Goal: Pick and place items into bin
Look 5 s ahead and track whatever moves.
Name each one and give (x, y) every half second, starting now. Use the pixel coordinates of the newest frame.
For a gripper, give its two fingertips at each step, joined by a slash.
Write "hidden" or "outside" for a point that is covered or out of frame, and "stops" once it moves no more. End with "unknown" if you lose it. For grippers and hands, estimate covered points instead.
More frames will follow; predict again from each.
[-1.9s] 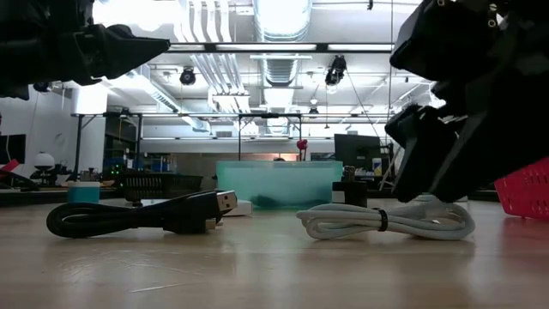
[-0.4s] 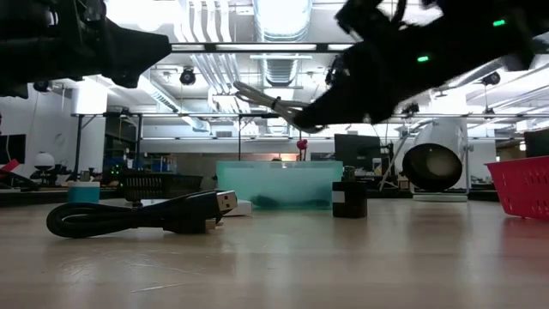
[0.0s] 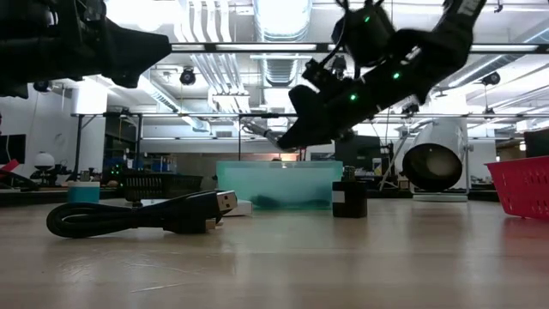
white coiled cable: (269, 136) (281, 174) (290, 202) stops
robot's left gripper: (171, 46)/(168, 40) (171, 41)/(169, 38) (172, 37)/(170, 34) (172, 38)/(170, 35) (172, 40)/(170, 37) (173, 39)/(171, 36) (175, 57)/(173, 53) (154, 85)/(153, 83) (137, 88)/(137, 88) (138, 94)/(138, 94) (138, 96)/(138, 95)
robot's right gripper: (279, 146)/(280, 147) (275, 154)/(276, 155) (266, 142)/(270, 144) (263, 142)/(267, 144) (232, 95)/(233, 99) (226, 71)/(228, 71) (228, 76)/(229, 75) (230, 82)/(232, 82) (231, 83)/(232, 83) (230, 81)/(232, 82) (216, 33)/(216, 40)

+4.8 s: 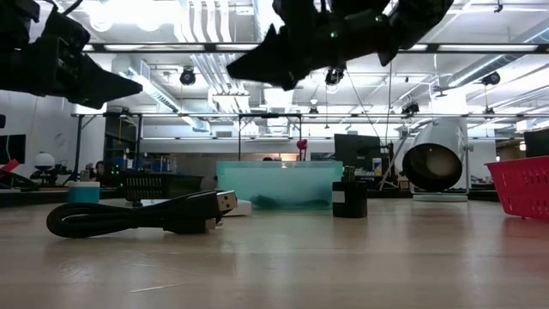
robot's right gripper: (225, 69)/(227, 72) (219, 5)/(218, 14) (244, 25)/(235, 45) (169, 132)/(167, 137) (150, 156)/(151, 156) (146, 148)/(148, 150) (143, 145)/(146, 147) (132, 161)/(138, 162) (154, 208)/(156, 201) (188, 233)/(184, 222) (192, 233)/(189, 226)

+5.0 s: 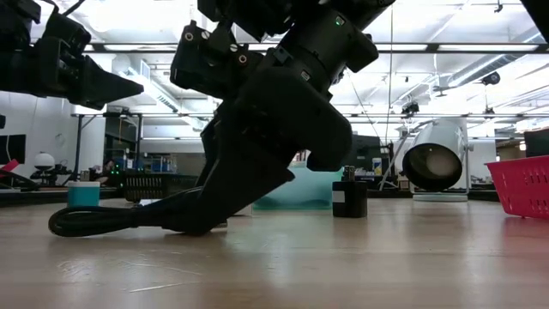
black coiled USB cable: (142, 215) (113, 176) (107, 139) (189, 117) (246, 130) (274, 151) (281, 155) (283, 171) (283, 188) (283, 201) (283, 201)
robot's right gripper: (192, 233)/(189, 226) (165, 201)/(165, 200) (156, 139)/(157, 139) (214, 114)/(215, 112) (269, 123)/(269, 119) (286, 148)/(288, 145) (292, 152)/(293, 150) (287, 159)/(288, 158) (284, 159)/(285, 156) (281, 155)/(283, 151) (285, 136)/(280, 142)

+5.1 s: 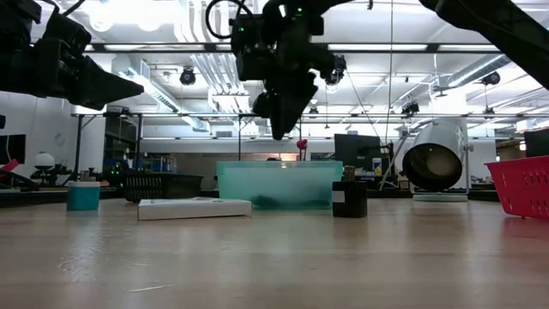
robot's right gripper: (286, 133)/(279, 139) (312, 116)/(298, 125) (292, 119)/(282, 124) (332, 108)/(314, 114) (165, 69)/(164, 76) (285, 72)/(282, 71) (328, 97)/(315, 92) (357, 137)/(324, 130) (361, 183)/(328, 171) (353, 195)/(324, 181) (367, 200)/(334, 188)

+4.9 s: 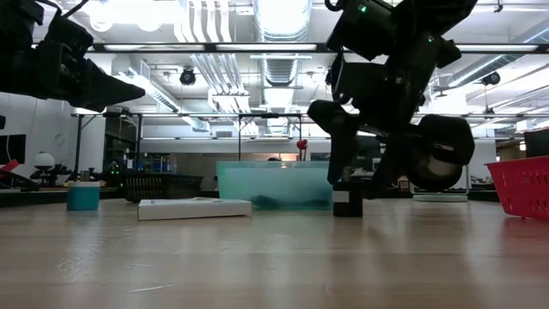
small black bottle: (347, 195) (357, 194) (366, 194) (370, 195) (371, 182) (383, 131) (421, 104) (497, 112) (528, 135) hidden hidden
robot's right gripper: (365, 200)/(333, 187) (369, 200)/(341, 191) (380, 199)/(351, 194) (381, 201)/(355, 197) (378, 187)/(352, 184) (374, 118)/(355, 124) (425, 101)/(411, 114) (497, 105)/(481, 117) (539, 127)/(529, 134) (546, 142)/(537, 147) (509, 128)/(498, 139)

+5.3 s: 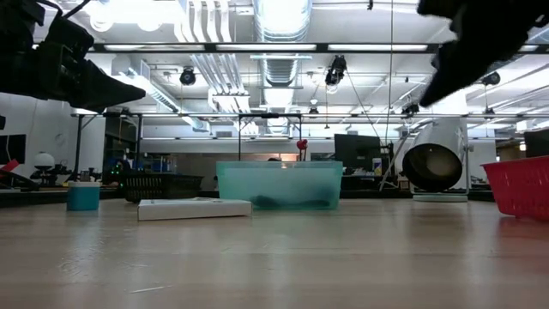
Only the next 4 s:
robot's left gripper: (141, 101)/(140, 100) (141, 101)/(140, 101) (141, 101)/(140, 101) (141, 101)/(140, 101) (141, 101)/(140, 101) (142, 97)/(141, 97) (152, 79)/(149, 73) (185, 76)/(184, 64) (214, 111)/(216, 106)
robot's right gripper: (431, 97)/(422, 108) (333, 66)/(330, 67) (330, 102)/(324, 103) (382, 44)/(377, 45) (376, 48)/(373, 47) (375, 53)/(372, 51) (375, 54)/(372, 52) (375, 58)/(372, 56) (374, 61)/(372, 60)

